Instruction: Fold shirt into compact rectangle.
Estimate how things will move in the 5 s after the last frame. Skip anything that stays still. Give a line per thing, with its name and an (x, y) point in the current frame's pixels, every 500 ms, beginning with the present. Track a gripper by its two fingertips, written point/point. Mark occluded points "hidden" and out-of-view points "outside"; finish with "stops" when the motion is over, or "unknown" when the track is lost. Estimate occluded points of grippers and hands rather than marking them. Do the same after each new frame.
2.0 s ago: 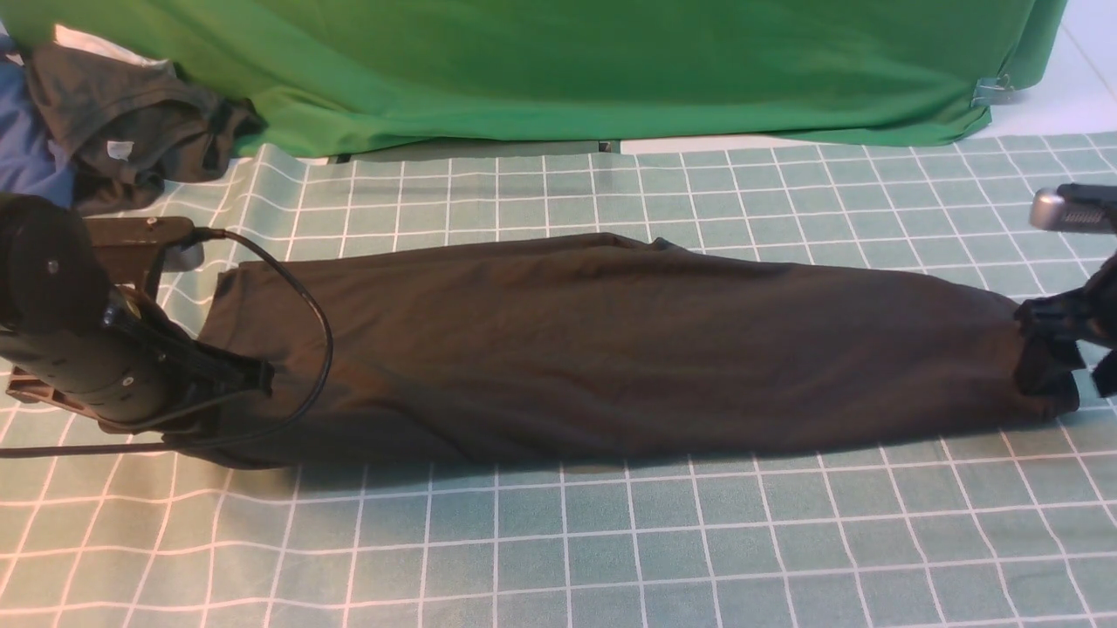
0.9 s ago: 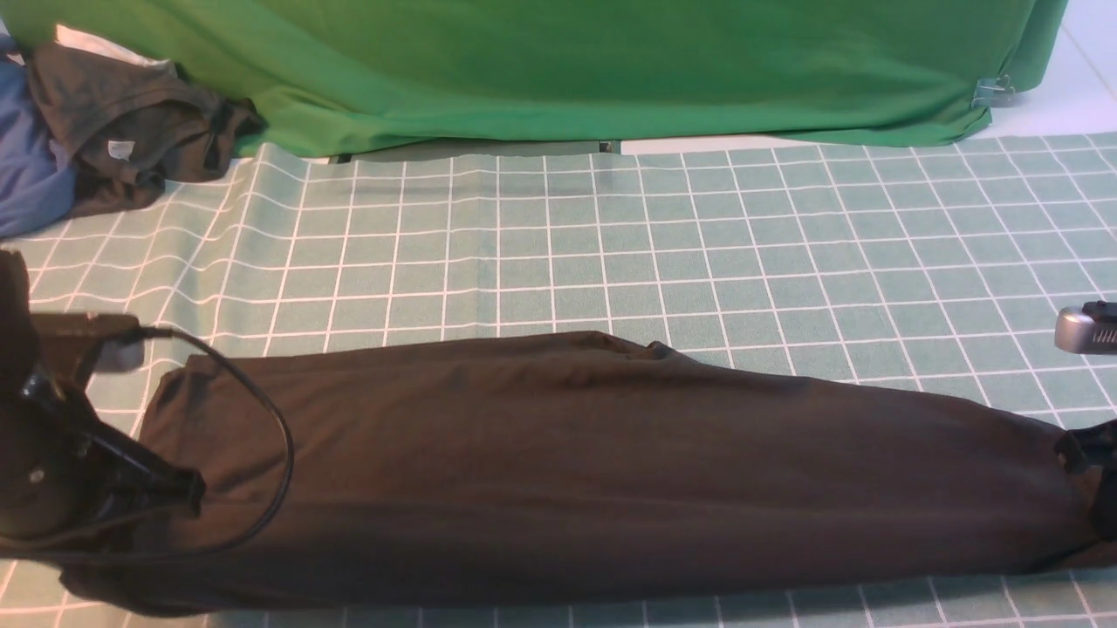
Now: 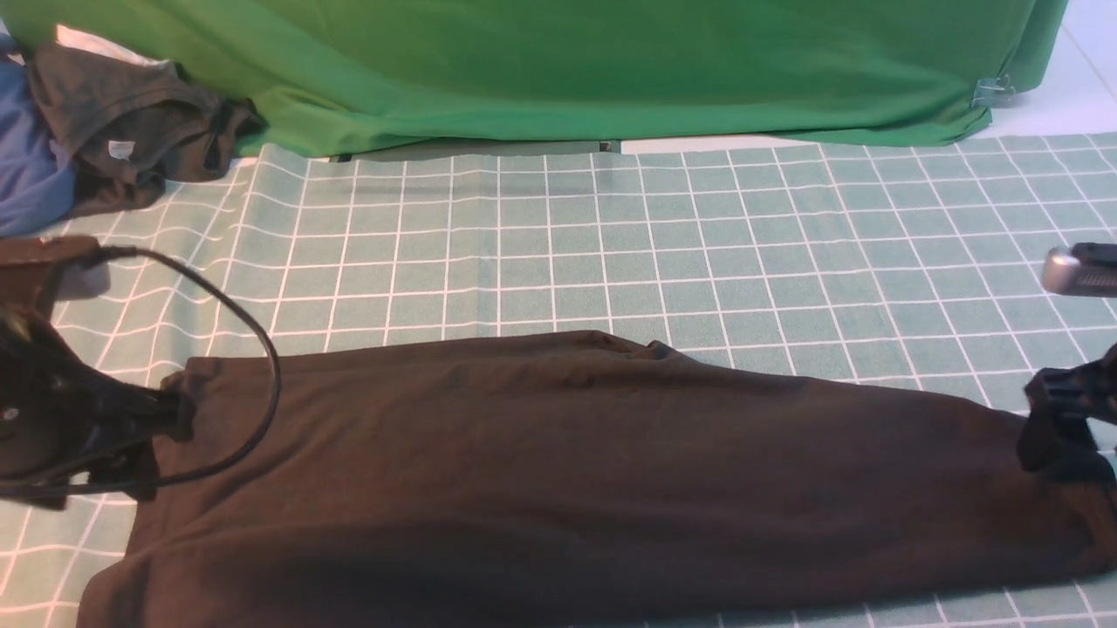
dark brown shirt: (569, 485) (569, 485) (602, 475) (621, 469) (520, 473) (494, 475) (468, 478) stops
robot's left gripper: (62, 490)/(137, 485) (55, 415)/(56, 415) (18, 458)/(19, 458) (42, 441)/(43, 441) (76, 418)/(77, 418) (76, 418)/(77, 418) (76, 418)/(77, 418) (91, 418)/(92, 417) (291, 396)/(292, 395) (414, 559)/(415, 560) (388, 538)/(389, 538)
robot's right gripper: (1034, 462)/outside (1039, 497)/(1090, 494) outside (1072, 339)/(1076, 338) (630, 305)/(633, 305) (366, 435)/(369, 435) (209, 491)/(266, 474) (545, 323)/(552, 318) (758, 324)/(761, 322) (761, 361)/(764, 359) (758, 362)/(761, 360)

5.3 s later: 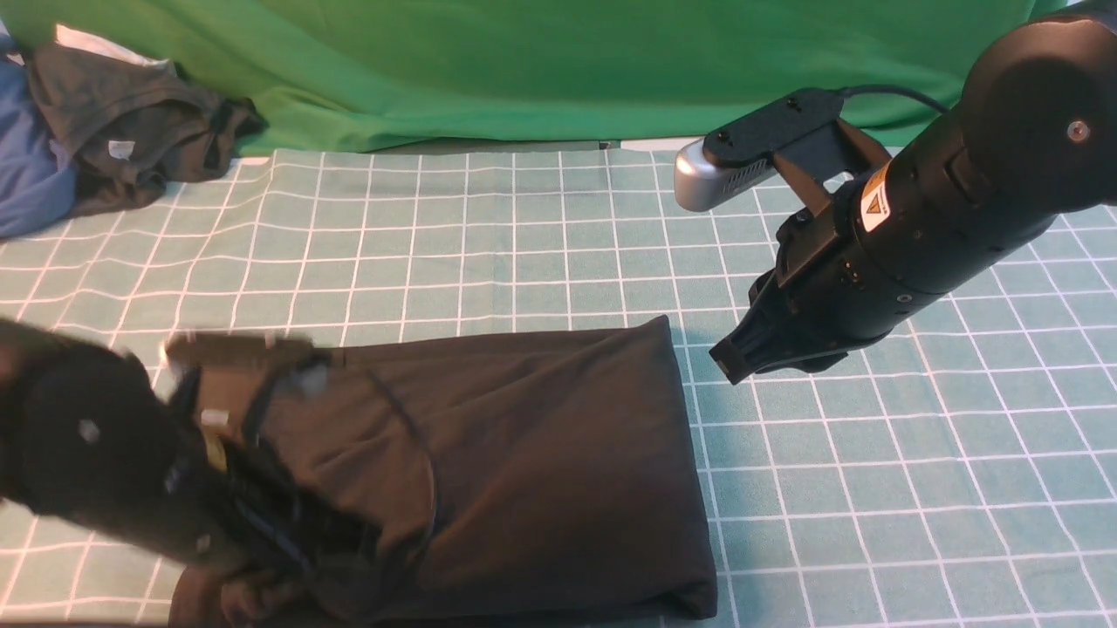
dark brown shirt: (464, 480) (464, 480) (464, 480) (464, 480) (464, 480) (464, 480) (459, 477) (471, 438) (489, 390) (506, 342) (510, 361)
robot's left gripper: (321, 547)/(322, 548) (278, 552)/(279, 553) (240, 448)/(242, 448) (199, 389)/(201, 389) (218, 351)/(271, 348) (242, 388)/(309, 385) (270, 378)/(274, 377) (268, 349)/(272, 348) (291, 350)/(294, 350) (315, 225)/(318, 224) (303, 255)/(343, 248)
robot's right gripper: (753, 354)/(756, 353) (752, 354)/(756, 352) (745, 344)/(750, 340) (764, 294)/(773, 290) (748, 304)/(786, 286) (740, 286)/(779, 268) (705, 288)/(748, 274) (630, 337)/(694, 324) (609, 359)/(627, 355) (669, 229)/(676, 227) (681, 199)/(720, 186)

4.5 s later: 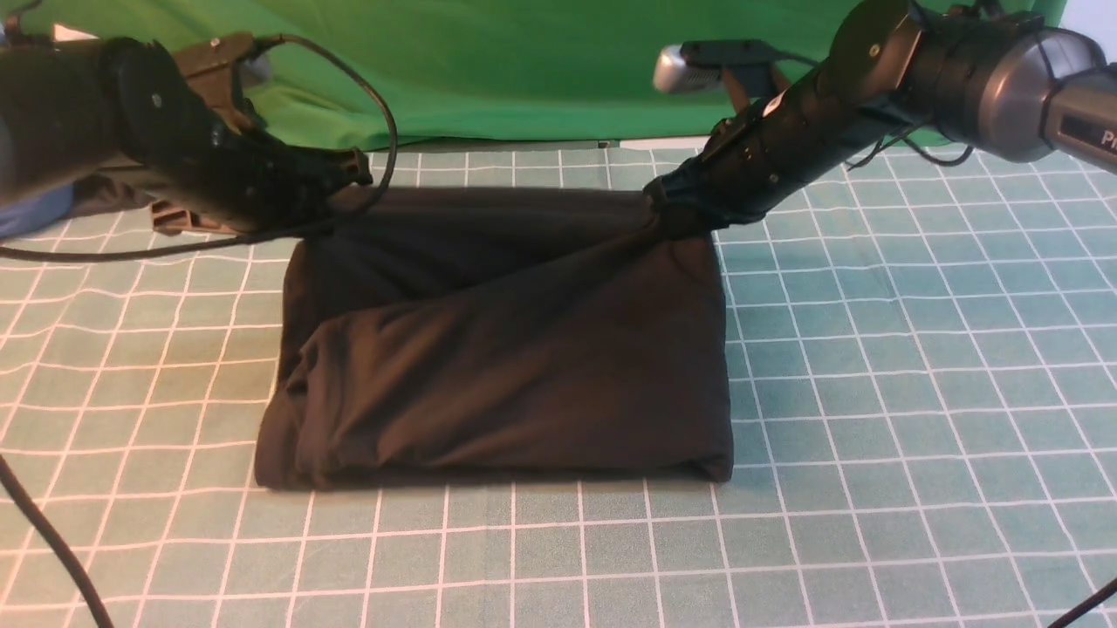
robot's left gripper: (315, 225)/(318, 224) (303, 255)/(343, 248) (227, 168)/(254, 166) outside outside outside outside outside (86, 531)/(89, 531) stops
robot's right gripper: (669, 229)/(676, 227) (681, 199)/(720, 186) outside outside outside outside outside outside outside outside outside

